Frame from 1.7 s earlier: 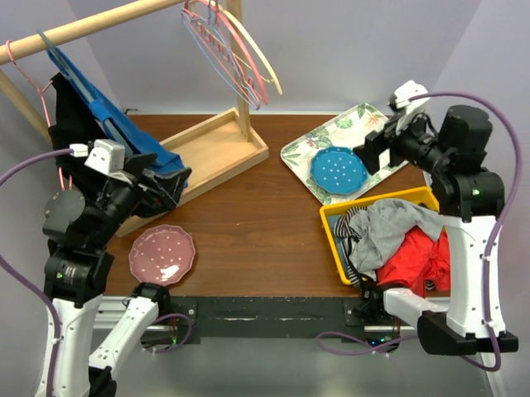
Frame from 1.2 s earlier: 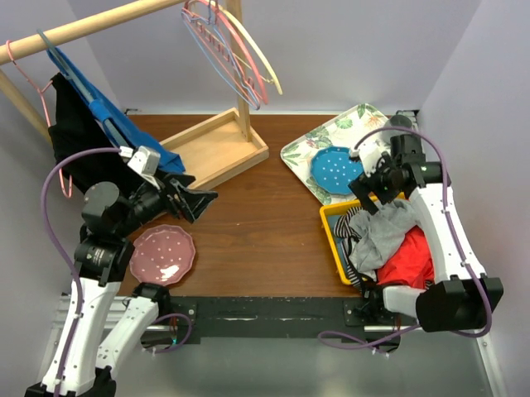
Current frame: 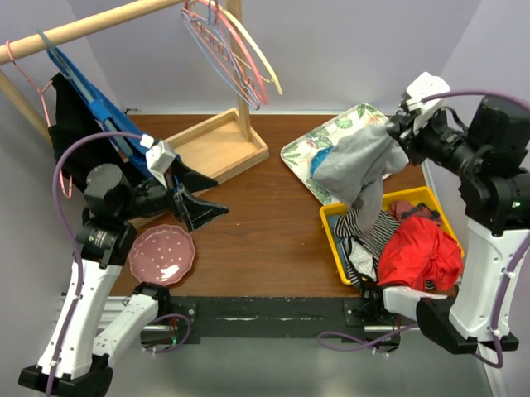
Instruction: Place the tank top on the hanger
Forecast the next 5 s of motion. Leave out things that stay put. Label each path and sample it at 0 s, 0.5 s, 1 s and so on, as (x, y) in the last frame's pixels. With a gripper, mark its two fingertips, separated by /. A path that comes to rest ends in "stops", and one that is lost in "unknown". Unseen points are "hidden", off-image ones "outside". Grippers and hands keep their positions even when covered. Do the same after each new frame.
gray tank top: (359, 167) (298, 197) (259, 238) (252, 247) (252, 247) (252, 247) (252, 247) (250, 246) (255, 237) (269, 186) (268, 218)
robot's left gripper: (217, 183)/(228, 207) (219, 175)/(228, 203) (224, 191)/(232, 214) (268, 236)/(278, 254) (278, 246)/(294, 260) (304, 243)/(321, 248) (303, 245)/(310, 248) (286, 250)/(286, 250) (261, 221)/(261, 221) (269, 141)/(269, 141) (242, 217)/(242, 217)
robot's right gripper: (389, 125)/(390, 125) (292, 142)/(292, 142) (263, 222)/(267, 202) (301, 230)/(303, 208) (299, 217)/(300, 212) (292, 215)/(292, 214) (291, 213)/(291, 213) (296, 209)/(296, 208) (301, 181)/(301, 180) (326, 108)/(326, 107) (284, 175)/(284, 174)

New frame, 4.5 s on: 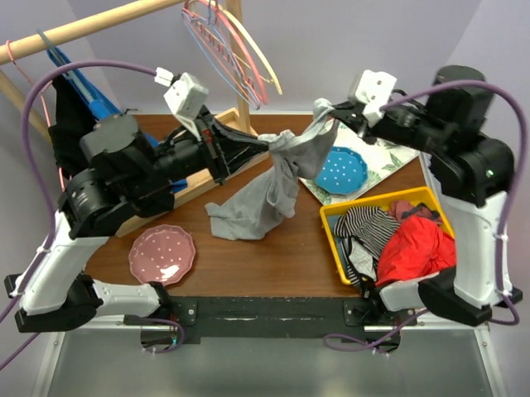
gray tank top: (270, 183) (267, 221) (267, 235) stops
light blue wire hanger: (219, 55) (219, 55) (219, 55) (219, 55) (219, 55) (219, 55) (219, 54) (216, 52) (211, 52) (200, 53) (188, 72)
robot's left gripper: (267, 142)/(267, 142) (245, 222)/(245, 222) (234, 255)/(246, 259) (234, 190)/(257, 202) (223, 86)/(238, 80) (226, 58)/(230, 55) (229, 58)/(233, 56) (225, 57)/(229, 55) (225, 55)/(225, 55) (204, 46)/(204, 46) (202, 89)/(202, 89)
robot's right gripper: (328, 107)/(328, 107) (280, 183)/(281, 183) (274, 226)/(275, 221) (287, 201)/(293, 181) (307, 197)/(316, 174) (306, 196)/(315, 173) (306, 196)/(315, 173) (307, 195)/(316, 173) (308, 195)/(317, 172) (308, 195)/(317, 172) (307, 199)/(312, 174)

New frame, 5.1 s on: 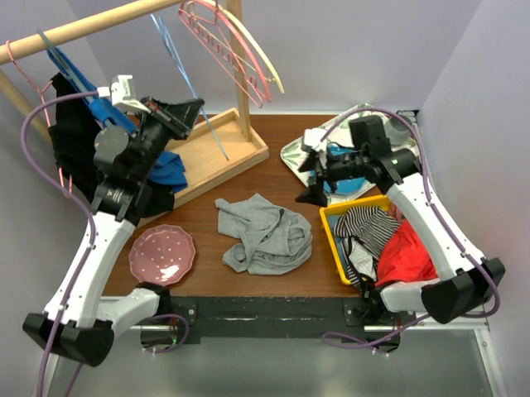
light blue wire hanger: (185, 79) (219, 133) (224, 144) (227, 149) (254, 178) (261, 218) (265, 227) (271, 226) (320, 210) (334, 211) (331, 214)
robot's left gripper: (201, 99)/(201, 99) (229, 146)/(229, 146) (234, 152)/(234, 152) (219, 165)/(236, 165) (205, 183)/(227, 212) (239, 208)/(247, 237) (258, 234)/(258, 234) (271, 230)/(271, 230) (240, 210)/(257, 228) (238, 249)/(249, 251) (247, 252)/(247, 252)
robot's right gripper: (295, 200)/(298, 171) (239, 185)/(245, 155) (232, 176)/(237, 167) (262, 167)/(263, 167) (302, 197)/(302, 196) (307, 218)/(307, 217) (307, 233)/(302, 215) (282, 224)/(281, 223) (312, 204)/(312, 203) (324, 203)/(324, 202) (321, 211)/(321, 210)

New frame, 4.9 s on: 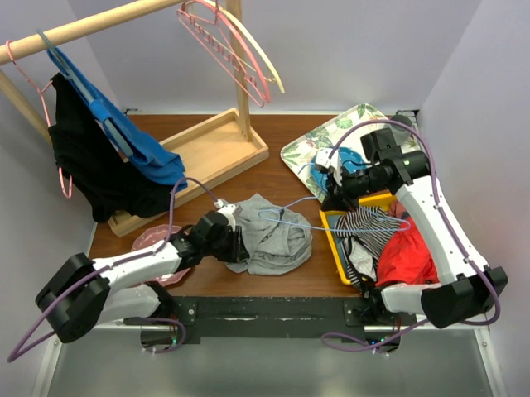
light blue wire hanger: (331, 213) (330, 217) (322, 217) (307, 214) (303, 202) (305, 189) (301, 200) (283, 222) (273, 220) (247, 211) (241, 207)
robot's left gripper: (243, 254)/(248, 255) (247, 234)/(247, 234) (249, 226)/(249, 226) (253, 213)/(253, 213) (247, 197)/(250, 198) (235, 194)/(245, 198) (233, 192)/(244, 214) (268, 223)/(269, 240) (260, 233)/(260, 233) (240, 222)/(240, 222) (233, 217)/(233, 217)
robot's right gripper: (321, 208)/(322, 207) (323, 215)/(323, 215) (314, 216)/(314, 216) (300, 212)/(300, 212) (294, 201)/(294, 201) (295, 184)/(295, 183) (294, 207)/(294, 206) (283, 218)/(283, 217) (282, 216)/(278, 202) (295, 200)/(301, 180) (270, 221)/(282, 212)

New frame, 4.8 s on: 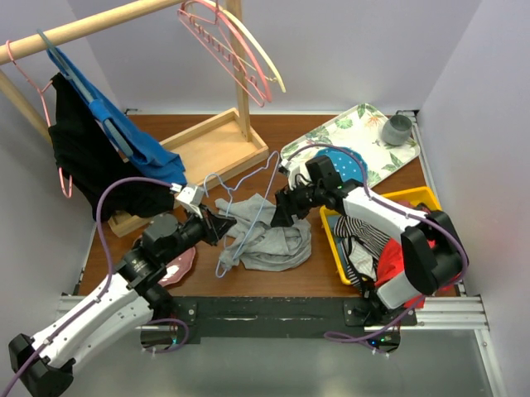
gray tank top: (267, 235) (266, 235) (265, 234) (269, 229) (276, 221) (280, 217) (277, 223) (275, 224) (273, 225) (270, 217) (262, 203)
light blue wire hanger: (243, 208) (238, 206) (233, 205) (241, 204) (250, 204) (259, 205) (266, 199) (272, 194) (273, 192) (271, 175) (255, 147)
robot's left gripper: (235, 219)/(235, 219) (228, 216)/(228, 216) (226, 216)/(226, 216) (228, 216)/(228, 216) (237, 220)/(237, 220) (239, 219)/(239, 219) (249, 204)/(249, 204) (253, 201)/(253, 201) (255, 201)/(255, 201) (219, 157)/(239, 183) (225, 164)/(243, 174)
robot's right gripper: (272, 224)/(283, 214) (270, 222)/(281, 216) (271, 227)/(277, 224) (289, 181)/(289, 181) (316, 159)/(316, 159) (323, 151)/(323, 151) (303, 176)/(307, 167) (326, 190)/(326, 158) (328, 193)/(328, 192) (327, 204)/(327, 204) (300, 187)/(300, 186)

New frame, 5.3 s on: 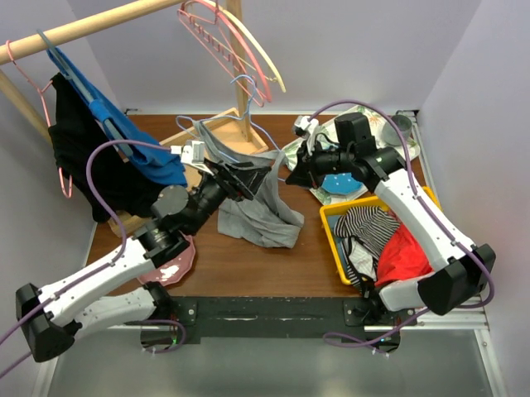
gray tank top: (256, 196) (255, 195) (254, 196) (252, 193) (237, 182) (204, 165) (178, 160) (176, 161) stops
light blue wire hanger: (240, 135) (239, 133) (239, 132) (239, 127) (216, 107) (165, 83) (119, 77) (123, 89) stops
robot's left gripper: (251, 162)/(268, 165) (259, 155)/(274, 151) (273, 143)/(281, 141) (276, 138)/(276, 138) (249, 115)/(249, 115) (195, 81)/(195, 81) (149, 68)/(149, 68) (144, 83)/(144, 79) (132, 105)/(137, 88) (145, 149)/(168, 147) (194, 210)/(214, 209)
robot's right gripper: (287, 180)/(287, 180) (283, 182)/(283, 182) (283, 185)/(283, 185) (283, 187)/(284, 183) (297, 186)/(305, 159) (307, 199)/(313, 172) (309, 198)/(316, 172) (314, 193)/(322, 168) (324, 185)/(337, 160) (340, 160)/(362, 139) (336, 173)/(354, 151)

